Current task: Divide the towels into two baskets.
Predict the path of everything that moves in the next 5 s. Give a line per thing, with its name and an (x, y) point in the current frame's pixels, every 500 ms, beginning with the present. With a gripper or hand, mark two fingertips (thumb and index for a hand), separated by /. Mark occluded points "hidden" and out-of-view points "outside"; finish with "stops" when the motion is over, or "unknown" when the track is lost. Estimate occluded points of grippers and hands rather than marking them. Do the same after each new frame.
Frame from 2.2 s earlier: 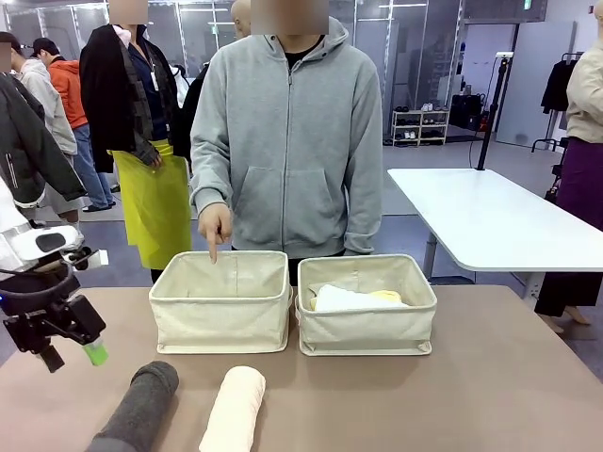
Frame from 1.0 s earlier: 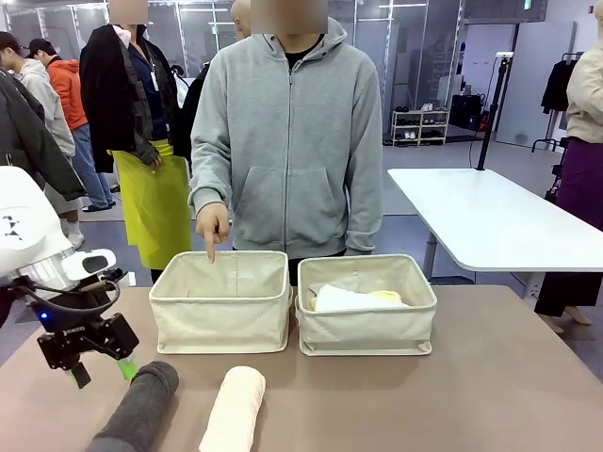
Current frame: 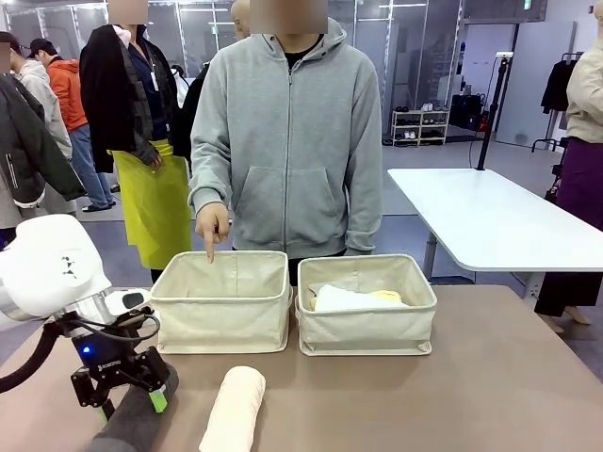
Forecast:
dark gray rolled towel: (134, 416) (135, 417) (121, 409) (104, 399) (116, 385) (135, 369) (161, 341) (191, 305) (221, 269) (230, 284) (237, 296)
robot's left gripper: (160, 412)/(115, 424) (164, 420)/(132, 428) (155, 422)/(142, 425) (135, 407)/(116, 404) (144, 394)/(138, 376) (152, 393)/(148, 375) (173, 317)/(173, 299) (199, 277)/(201, 263) (226, 279)/(229, 266) (225, 285)/(230, 260) (230, 283)/(234, 256)

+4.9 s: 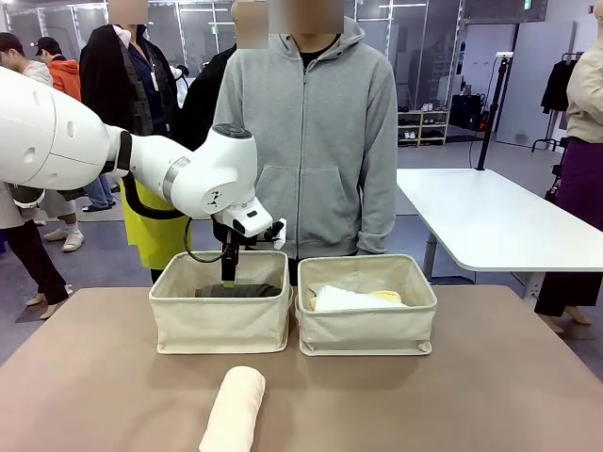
human hand on the left: outside outside outside outside outside outside outside outside (246, 248)/(235, 255) (243, 240)/(231, 255) (240, 233)/(228, 254)
robot's left gripper: (229, 283)/(233, 256) (231, 285)/(235, 258) (231, 285)/(235, 258) (235, 280)/(237, 254) (226, 242)/(219, 225) (132, 255)/(123, 258) (17, 298)/(26, 314) outside outside outside (16, 337)/(23, 357)

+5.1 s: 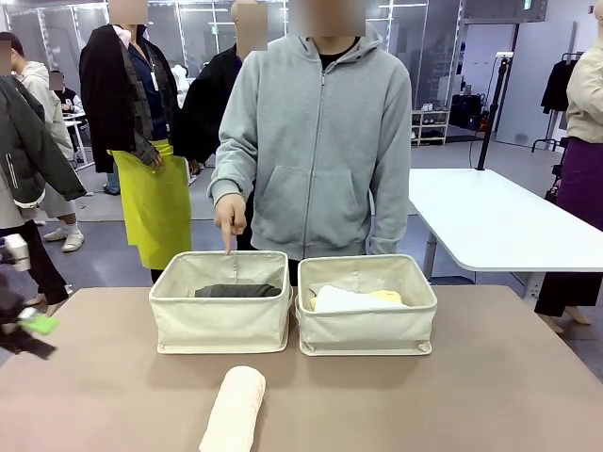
pale pink rolled towel: (233, 416) (233, 416) (233, 416) (233, 416) (236, 417) (241, 418) (244, 418) (229, 407) (168, 370) (166, 348) (172, 334)
human hand on the left: (239, 232)/(227, 254) (229, 231)/(220, 254) (223, 232)/(216, 256) (221, 234)/(215, 258) (223, 235)/(215, 260) (225, 235)/(217, 260) (228, 233)/(220, 259) stops
robot's left gripper: (39, 335)/(42, 356) (161, 336)/(137, 359) (218, 371)/(179, 390) (235, 397)/(193, 414) (249, 415)/(206, 432) (259, 423)/(221, 435) (260, 430)/(240, 435) (256, 418)/(240, 422) (176, 373)/(167, 366) (171, 358)/(171, 347) (175, 327)/(179, 313)

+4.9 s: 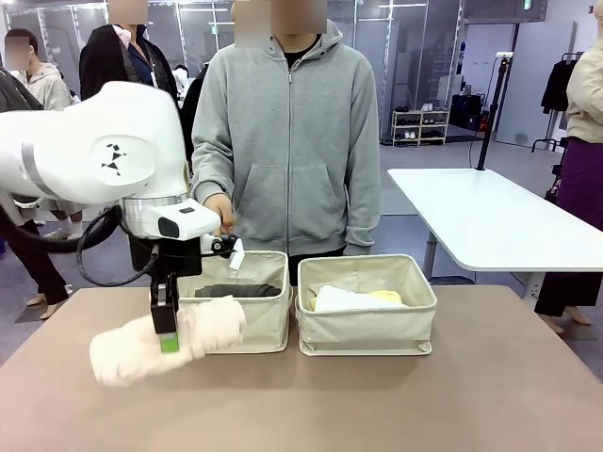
pale pink rolled towel: (168, 341) (190, 308) (211, 274) (211, 284) hidden hidden hidden hidden hidden hidden hidden
robot's left gripper: (171, 346)/(173, 333) (187, 262)/(196, 250) (206, 267)/(213, 258) (207, 290)/(224, 269) (213, 287)/(228, 265) (214, 288)/(229, 266) (214, 288)/(229, 266) (214, 283)/(228, 260) (168, 261)/(185, 244) (40, 283)/(69, 280) outside

